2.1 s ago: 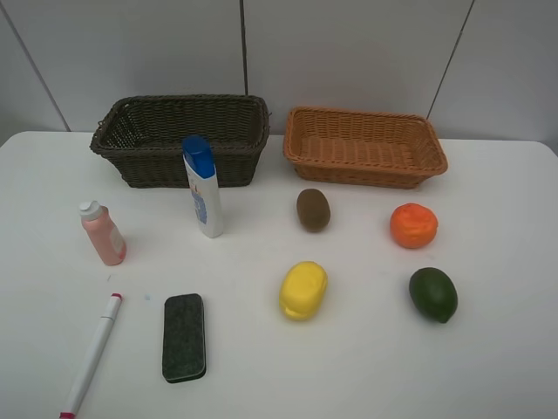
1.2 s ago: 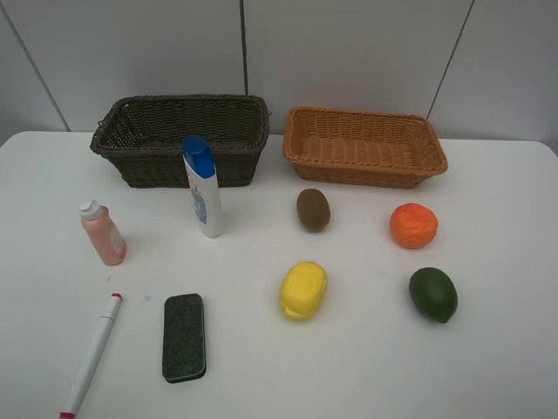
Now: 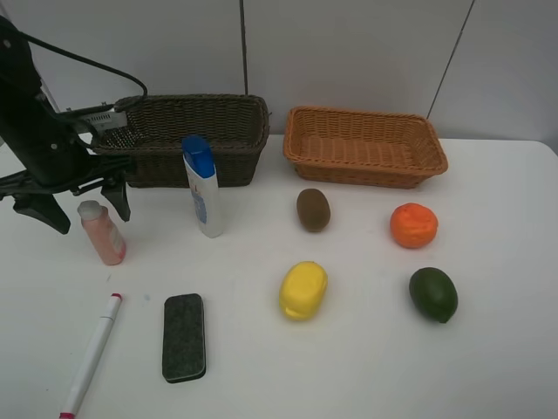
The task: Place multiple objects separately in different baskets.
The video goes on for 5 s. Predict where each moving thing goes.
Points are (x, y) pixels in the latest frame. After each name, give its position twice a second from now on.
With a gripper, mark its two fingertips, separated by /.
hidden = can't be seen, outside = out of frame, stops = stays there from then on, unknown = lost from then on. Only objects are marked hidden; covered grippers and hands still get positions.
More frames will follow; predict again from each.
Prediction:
pink bottle with white cap: (104, 234) (104, 232) (120, 194) (135, 155) (150, 116) (149, 126) (155, 127) stops
white shampoo bottle with blue cap: (203, 187) (203, 187) (203, 187) (203, 187) (203, 187) (203, 187) (203, 187) (203, 187) (203, 187) (211, 168) (234, 116)
left gripper: (66, 233)/(126, 220) (84, 244)/(128, 233) (97, 199)/(140, 191) (110, 155)/(151, 148) (123, 111)/(163, 106) (120, 82)/(169, 72) (125, 84)/(183, 61) (164, 155)/(223, 131) (170, 199)/(228, 187) (182, 178)/(234, 168) (211, 115)/(244, 112)

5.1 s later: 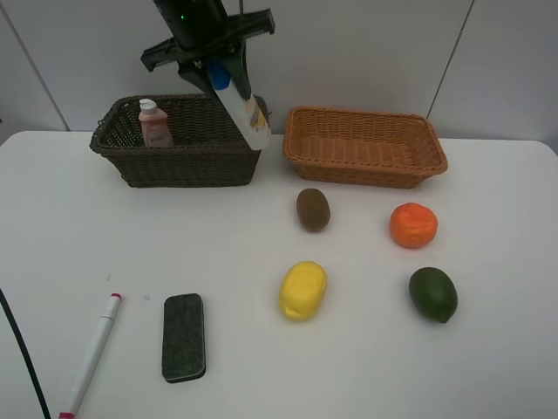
white shampoo bottle with blue cap: (240, 104) (185, 81) (177, 133) (159, 143) (174, 148) stops
white marker with red ends: (92, 356) (92, 356) (92, 356) (92, 356) (92, 356) (92, 356) (92, 356) (92, 356) (92, 356) (88, 357) (91, 319)
left gripper: (218, 100)/(247, 99) (169, 83)/(192, 75) (154, 108)/(201, 107) (138, 31)/(190, 18) (57, 67)/(126, 49) (54, 158)/(124, 147) (52, 249)/(122, 245) (53, 323)/(122, 325) (58, 339)/(124, 342) (71, 350)/(106, 352) (82, 314)/(102, 316)

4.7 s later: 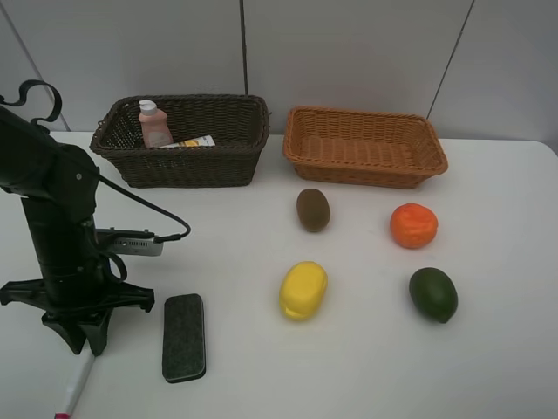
white marker with red ends: (86, 357) (93, 297) (162, 101) (169, 118) (177, 134) hidden hidden hidden hidden hidden hidden
left gripper: (78, 354)/(97, 355) (84, 292)/(104, 293) (155, 94)/(169, 94) (162, 100)/(186, 96) (168, 105)/(203, 98) (181, 160)/(225, 161) (169, 254)/(221, 267) (136, 313)/(197, 330) (141, 303)/(210, 319) (141, 314)/(210, 327) (140, 331)/(207, 344)

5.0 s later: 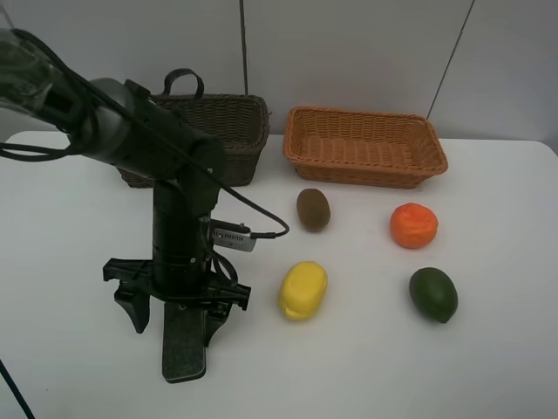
black board eraser: (184, 338) (183, 337) (182, 337) (192, 295) (216, 199) (232, 122) (221, 118) (207, 122) (201, 127) stops
left gripper: (139, 333)/(207, 346) (145, 338)/(208, 348) (150, 343)/(210, 350) (165, 302)/(219, 306) (193, 204)/(238, 204) (212, 121)/(251, 119) (192, 97)/(235, 98) (144, 79)/(195, 81) (78, 72)/(137, 75) outside outside

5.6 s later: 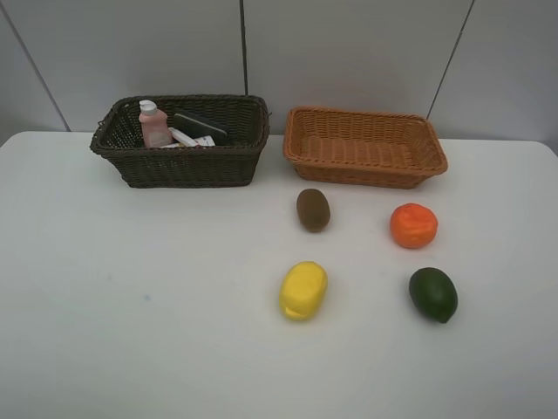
right gripper: outside outside outside outside outside outside (518, 230)/(555, 244) (457, 235)/(522, 245) (409, 227)/(464, 229) (395, 234)/(448, 235) (387, 239)/(437, 239)

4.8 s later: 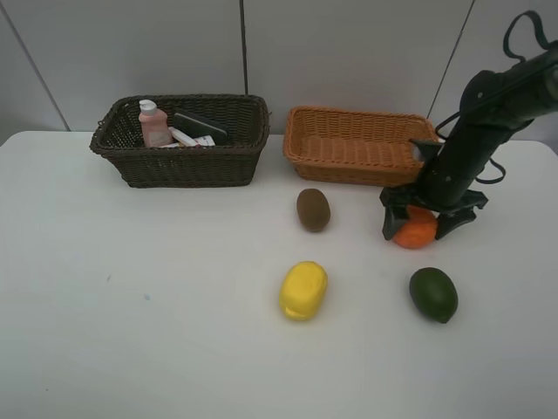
orange fruit: (413, 225) (413, 225) (410, 195) (405, 158) (402, 128) (399, 147) stops
brown kiwi: (313, 209) (313, 209) (313, 209) (313, 209) (313, 209) (313, 209) (313, 209) (313, 209) (313, 209) (316, 193) (320, 176)
right gripper: (386, 238)/(438, 238) (388, 240)/(435, 240) (386, 209)/(430, 207) (383, 169)/(425, 165) (379, 138)/(423, 134) (368, 140)/(414, 143) (315, 184)/(366, 180) (285, 212)/(336, 202) (290, 219)/(333, 208) (298, 209)/(335, 197) (302, 194)/(337, 179)

